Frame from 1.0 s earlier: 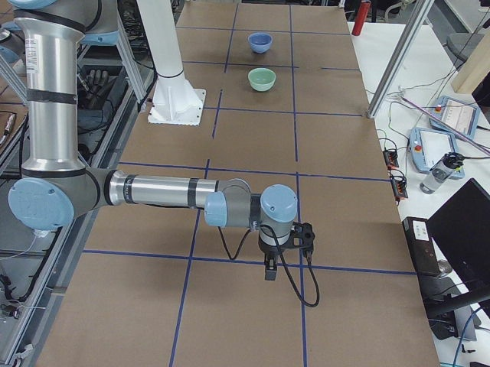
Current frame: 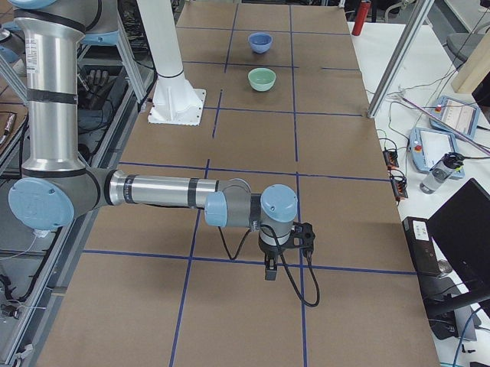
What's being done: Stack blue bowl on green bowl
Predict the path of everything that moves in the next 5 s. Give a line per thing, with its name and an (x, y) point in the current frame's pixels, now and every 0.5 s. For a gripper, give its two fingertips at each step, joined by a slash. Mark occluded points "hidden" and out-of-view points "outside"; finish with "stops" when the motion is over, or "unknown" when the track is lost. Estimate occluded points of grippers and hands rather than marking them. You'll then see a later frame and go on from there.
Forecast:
blue bowl: (260, 42) (260, 42) (260, 42) (261, 42) (264, 44) (264, 52) (263, 60) (262, 67) (262, 70) (261, 74) (261, 76)
left gripper: outside outside outside (264, 36)/(264, 33) (265, 36)/(265, 34) (263, 43)/(263, 42) (261, 51)/(261, 50) (259, 58)/(259, 56) (259, 62)/(259, 60) (259, 65)/(259, 63) (263, 58)/(263, 55)

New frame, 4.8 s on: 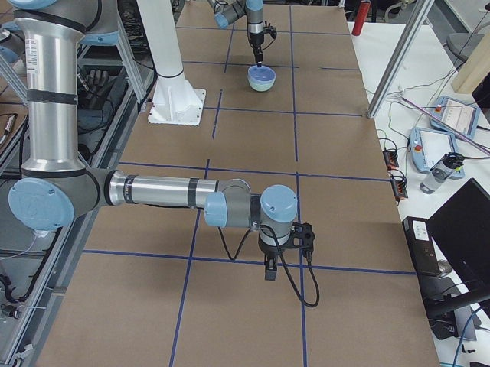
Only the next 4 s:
left gripper: (259, 67)/(259, 65) (267, 46)/(267, 43) outside outside outside outside outside outside outside

